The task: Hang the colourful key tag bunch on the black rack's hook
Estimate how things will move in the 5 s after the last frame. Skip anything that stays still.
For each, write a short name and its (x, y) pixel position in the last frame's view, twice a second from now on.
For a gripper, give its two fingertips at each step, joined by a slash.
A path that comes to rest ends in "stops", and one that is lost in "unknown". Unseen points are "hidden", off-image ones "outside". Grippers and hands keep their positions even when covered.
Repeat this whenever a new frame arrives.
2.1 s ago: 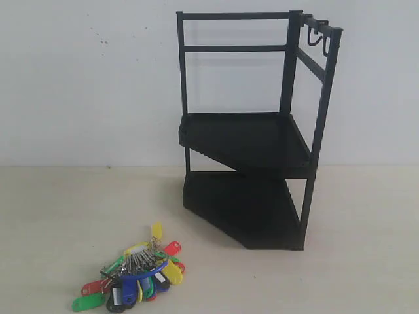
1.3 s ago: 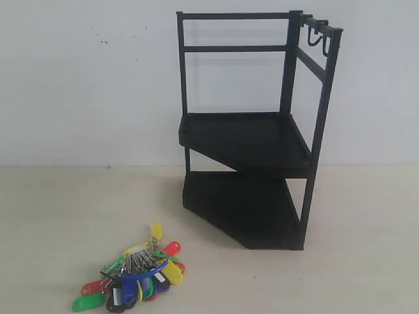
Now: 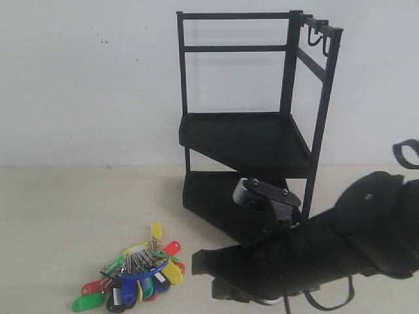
colourful key tag bunch: (135, 273) (135, 273) (135, 273) (134, 274) (132, 274) (134, 273) (167, 259) (214, 241) (212, 251) (306, 181) (367, 123)
robot's right gripper: (216, 289)/(223, 290) (158, 267)/(181, 281) (140, 258)/(162, 274) (143, 256)/(163, 273) (138, 258)/(155, 272) (129, 237)/(131, 238) (158, 202)/(160, 201) (215, 181)/(217, 179) (209, 200)/(211, 198) (312, 120)/(315, 119) outside

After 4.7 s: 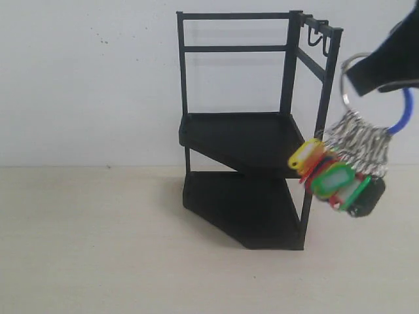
colourful key tag bunch: (354, 145) (376, 109) (380, 96) (358, 88) (357, 84) (344, 93) (344, 101) (342, 105) (339, 108) (328, 113) (322, 114)
robot's right gripper: (389, 74)/(392, 73) outside (401, 46)/(403, 45) (378, 40)/(380, 39) (374, 40)/(376, 39) (354, 51)/(357, 50) (352, 58)/(354, 57) (351, 61)/(353, 60) (349, 65)/(352, 64) (331, 72)/(371, 54) (349, 52)/(388, 36)

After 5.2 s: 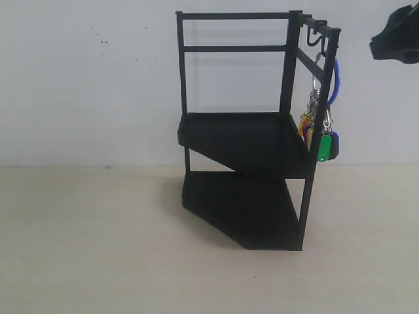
robot's right gripper: (375, 49)/(412, 36) outside outside outside outside outside outside outside outside stops

